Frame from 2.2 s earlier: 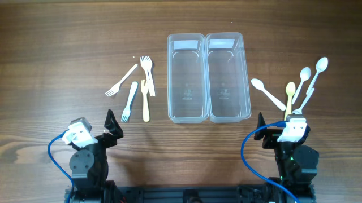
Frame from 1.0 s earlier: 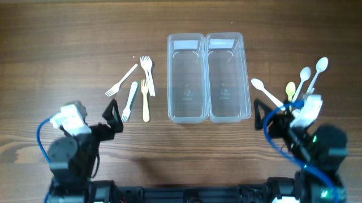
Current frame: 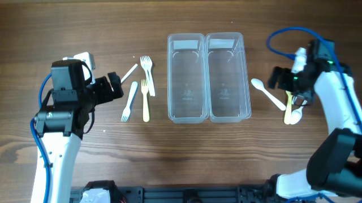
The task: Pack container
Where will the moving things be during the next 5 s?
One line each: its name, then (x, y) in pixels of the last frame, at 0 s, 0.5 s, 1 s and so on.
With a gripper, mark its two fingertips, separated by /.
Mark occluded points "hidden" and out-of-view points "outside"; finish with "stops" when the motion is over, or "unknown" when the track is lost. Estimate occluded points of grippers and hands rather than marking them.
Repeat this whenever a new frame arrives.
yellow plastic spoon: (290, 101) (290, 101) (289, 103) (287, 105) (287, 105) (287, 105) (285, 105) (266, 94) (241, 81) (220, 84) (213, 90)
robot's right gripper: (269, 83)/(294, 92) (286, 90)/(305, 102) (280, 97)/(294, 105) (285, 106)/(288, 108) (301, 80)/(305, 83) (281, 95)/(291, 102) (283, 101)/(285, 103) (293, 90)/(293, 91) (246, 65)/(246, 65) (225, 72)/(234, 73) (322, 72)/(333, 81)

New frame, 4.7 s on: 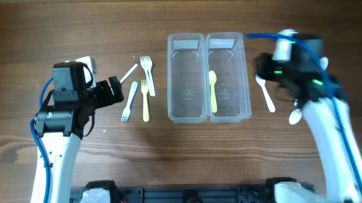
white plastic spoon: (302, 85) (302, 85) (302, 85) (302, 85) (303, 88) (276, 56) (243, 63) (218, 78) stops
white plastic spoon: (301, 108) (301, 108) (301, 108) (301, 108) (301, 108) (301, 108) (301, 108) (301, 108) (301, 108) (301, 107) (287, 100)
robot's right gripper: (261, 59)/(275, 62) (310, 80)/(319, 89) (301, 78)/(309, 86) (296, 85)/(305, 92) (300, 92)/(300, 92) (282, 57)/(283, 57) (226, 74)/(230, 74) (297, 52)/(312, 59) (301, 91)/(312, 100) (300, 102)/(305, 107) (302, 103)/(302, 103)

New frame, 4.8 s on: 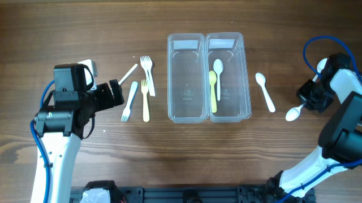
white plastic spoon: (301, 107) (264, 91) (227, 76) (230, 81) stops
white plastic spoon: (318, 74) (318, 74) (318, 74) (318, 74) (318, 74) (318, 74) (318, 74) (318, 74) (319, 76) (319, 72) (263, 65)
robot's right gripper: (303, 105)/(303, 105) (284, 65)/(284, 65) (225, 71)/(230, 72) (291, 40)/(306, 45) (320, 79)/(328, 87) (317, 77)/(326, 86) (320, 59)/(328, 67) (310, 72)/(317, 78) (311, 81)/(316, 86) (310, 86)/(311, 86) (256, 37)/(258, 37)

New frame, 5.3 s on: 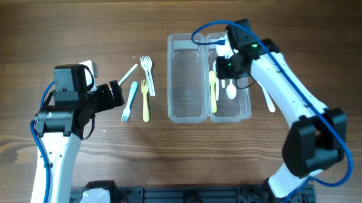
white plastic spoon: (222, 62) (212, 68) stops
wide-handled white plastic spoon: (265, 91) (265, 91) (265, 91) (265, 91) (266, 92) (269, 94) (255, 51) (221, 81) (226, 83) stops
robot's left gripper: (91, 98)/(120, 90) (91, 98)/(120, 90) (91, 98)/(120, 90) (91, 98)/(120, 90) (91, 98)/(120, 90) (91, 98)/(120, 90) (91, 98)/(120, 90) (91, 98)/(120, 90) (99, 91)/(125, 82) (102, 81)/(128, 78) (119, 87)/(136, 90)
robot's right gripper: (221, 72)/(224, 72) (271, 42)/(287, 45) (271, 78)/(286, 80) (260, 93)/(269, 93) (264, 95)/(268, 96) (268, 97)/(271, 97) (254, 54)/(257, 55) (217, 70)/(228, 70) (289, 51)/(312, 61) (285, 67)/(310, 82) (285, 68)/(310, 83)

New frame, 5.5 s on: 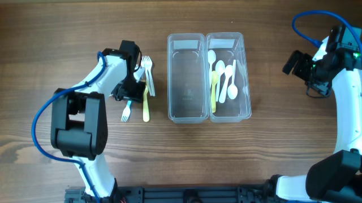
light blue plastic fork: (130, 102) (130, 103) (151, 89) (185, 71) (189, 78) (193, 86) (194, 89) stops
yellow plastic fork: (145, 100) (145, 100) (145, 100) (145, 100) (145, 100) (145, 100) (145, 100) (148, 87) (174, 79) (189, 81) (187, 84)
robot's left gripper: (127, 100)/(139, 103) (133, 104)/(133, 104) (132, 83)/(133, 83) (191, 76)/(192, 76) (154, 65)/(169, 65) (138, 96)/(152, 95) (142, 101)/(151, 101) (144, 103)/(144, 103) (181, 64)/(182, 64) (180, 67)/(196, 68) (138, 72)/(152, 69)

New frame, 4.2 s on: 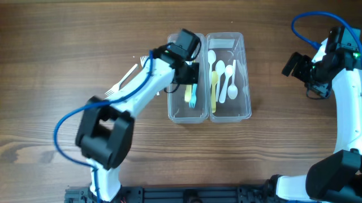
yellow plastic fork: (190, 80) (188, 82) (186, 85) stops
white plastic fork: (148, 74) (148, 74) (148, 74) (146, 75) (144, 75) (141, 76) (143, 55) (164, 54) (195, 77) stops
white plastic fork: (152, 74) (152, 74) (152, 74) (151, 74) (153, 73) (157, 64) (159, 59) (159, 59) (159, 59) (161, 60) (164, 61)
robot's left gripper: (189, 78)/(193, 79) (151, 59)/(168, 58) (141, 78)/(154, 75) (143, 81)/(152, 79) (145, 81)/(151, 80) (138, 84)/(146, 81) (139, 82)/(140, 82) (187, 60)/(188, 60) (171, 50)/(187, 51) (142, 49)/(153, 52) (152, 60)/(161, 63)

